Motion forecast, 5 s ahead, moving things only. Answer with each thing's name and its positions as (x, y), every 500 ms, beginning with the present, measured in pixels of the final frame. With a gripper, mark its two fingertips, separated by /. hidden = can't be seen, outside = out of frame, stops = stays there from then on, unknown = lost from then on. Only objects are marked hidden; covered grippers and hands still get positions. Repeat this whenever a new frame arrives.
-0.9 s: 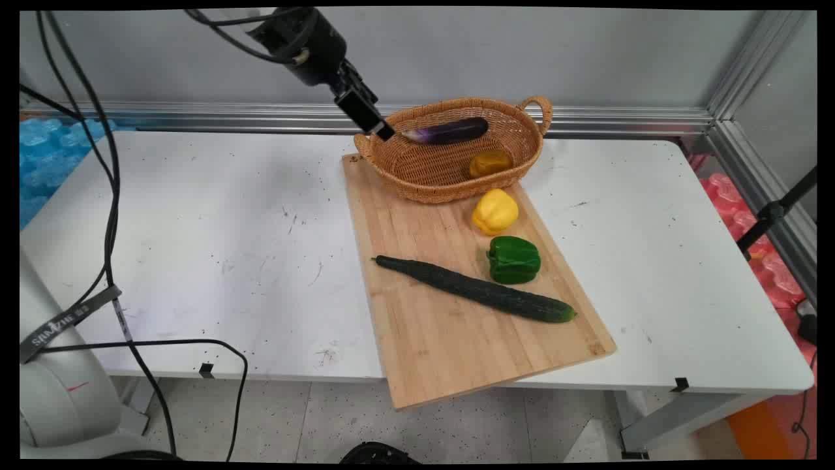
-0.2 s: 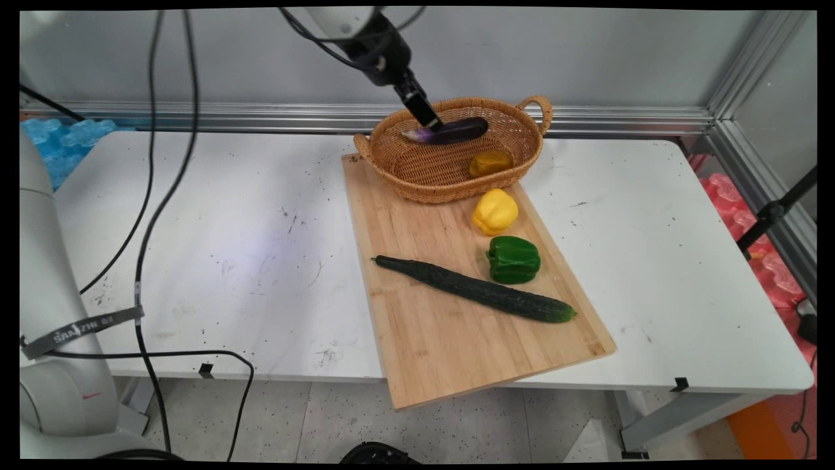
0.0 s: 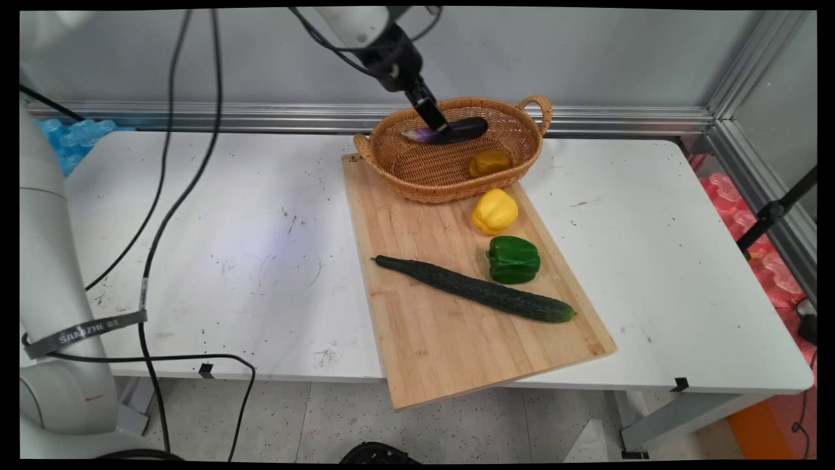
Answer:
brown potato: (491, 163) (491, 163) (491, 163) (491, 163) (490, 160) (480, 146) (467, 128) (451, 125) (429, 150) (428, 197) (429, 227)
robot gripper: (445, 131)/(434, 115) (470, 152)/(458, 134) (487, 169)/(477, 150) (494, 174)/(483, 155) (494, 172)/(485, 154) (486, 159)/(477, 142) (474, 142)/(465, 126) (459, 140)/(450, 123) (437, 167)/(429, 149) (433, 212)/(427, 194) (434, 242)/(428, 223)

